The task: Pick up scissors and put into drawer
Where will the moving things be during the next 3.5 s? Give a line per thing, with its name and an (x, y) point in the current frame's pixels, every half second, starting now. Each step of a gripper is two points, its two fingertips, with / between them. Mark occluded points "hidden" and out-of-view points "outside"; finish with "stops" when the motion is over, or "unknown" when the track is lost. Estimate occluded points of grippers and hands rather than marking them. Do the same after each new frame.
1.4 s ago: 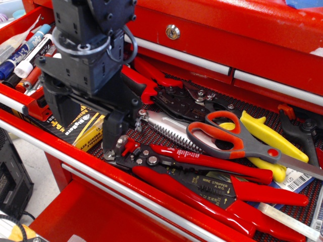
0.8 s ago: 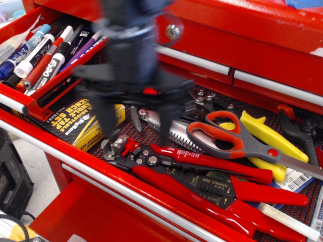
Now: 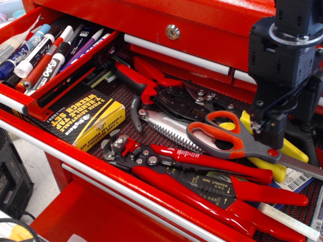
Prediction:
orange and gray scissors: (248, 144) (248, 144) (248, 144) (249, 143) (249, 142) (211, 112) (148, 79) (74, 45)
black robot gripper: (274, 149)/(298, 123) (268, 161)/(295, 138) (263, 171)/(292, 150) (261, 172)/(287, 153) (261, 169)/(279, 154) (221, 138)/(239, 127) (152, 102)/(172, 96) (68, 68)/(91, 64)

